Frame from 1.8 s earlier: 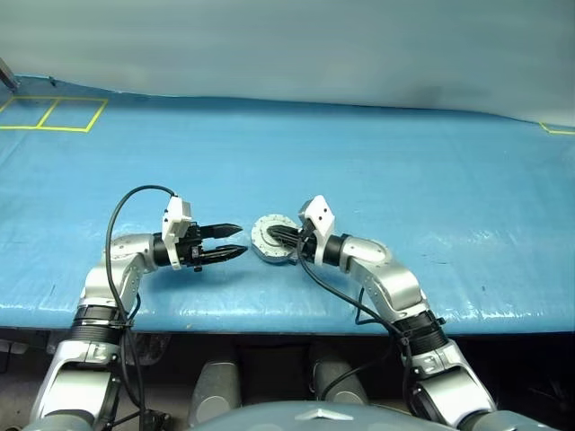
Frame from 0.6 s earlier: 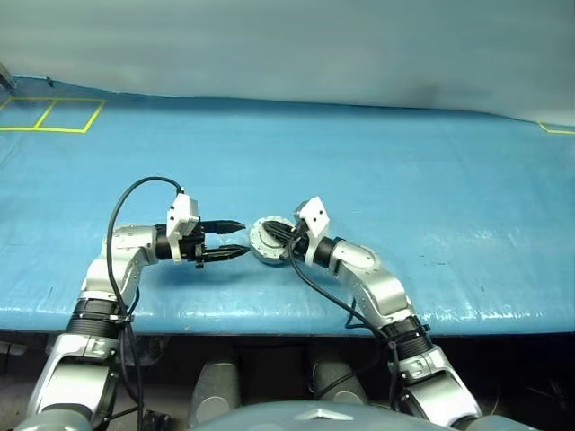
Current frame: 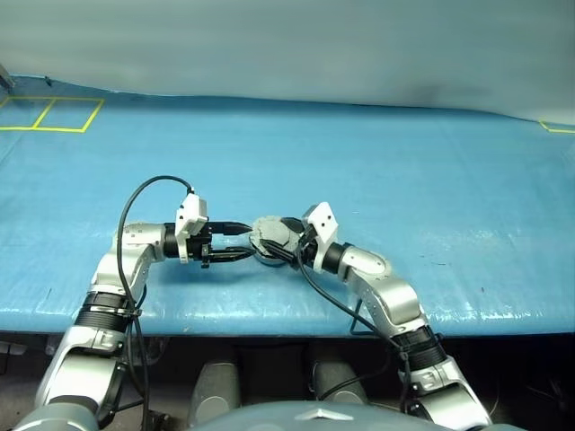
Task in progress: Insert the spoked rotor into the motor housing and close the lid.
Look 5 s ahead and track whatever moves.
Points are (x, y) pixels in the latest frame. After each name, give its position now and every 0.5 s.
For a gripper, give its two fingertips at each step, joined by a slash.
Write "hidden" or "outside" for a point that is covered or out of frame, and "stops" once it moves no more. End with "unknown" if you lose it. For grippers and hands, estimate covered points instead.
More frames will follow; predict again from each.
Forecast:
left gripper: (252, 229)/(257, 251) (246, 231)/(251, 252) (244, 234)/(249, 255) (244, 234)/(248, 255) (248, 234)/(251, 248) (254, 236)/(254, 239) stops
right gripper: (260, 240)/(280, 219) (260, 241)/(279, 220) (258, 241)/(277, 220) (256, 241)/(275, 220) (255, 242)/(274, 221) (255, 242)/(274, 221) (257, 246)/(277, 222) (279, 214)/(305, 203) (281, 224)/(298, 221) (284, 234)/(290, 239) (286, 236)/(288, 245)

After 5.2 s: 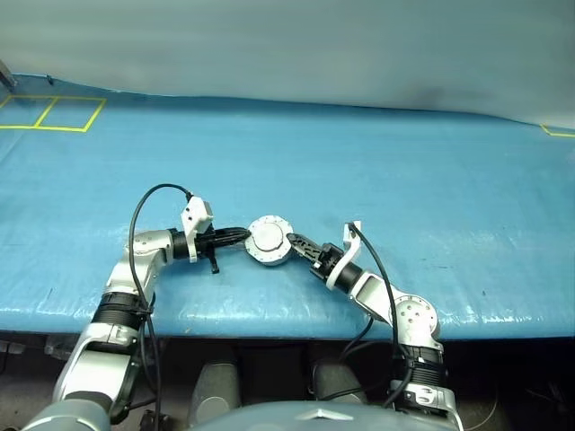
round silver lid: (269, 237) (276, 229) (280, 190) (265, 191) (258, 193) (256, 206) (208, 193) (187, 182) (172, 185) stops
round silver motor housing: (270, 242) (276, 233) (281, 194) (266, 194) (259, 196) (257, 207) (209, 195) (188, 186) (172, 190) stops
left gripper: (251, 232)/(251, 234) (244, 185)/(243, 190) (257, 192)/(255, 199) (268, 186)/(265, 196) (264, 179)/(262, 191) (261, 190)/(260, 202) (211, 179)/(211, 190) (188, 169)/(189, 182) (161, 171)/(164, 186) (175, 183)/(184, 205) (237, 198)/(253, 227)
right gripper: (287, 234)/(288, 244) (294, 224)/(296, 233) (302, 186)/(302, 196) (288, 182)/(289, 193) (280, 185)/(283, 195) (279, 181)/(282, 194) (277, 198)/(283, 212) (273, 202)/(280, 216) (272, 204)/(279, 217) (284, 209)/(296, 210) (301, 218)/(321, 199)

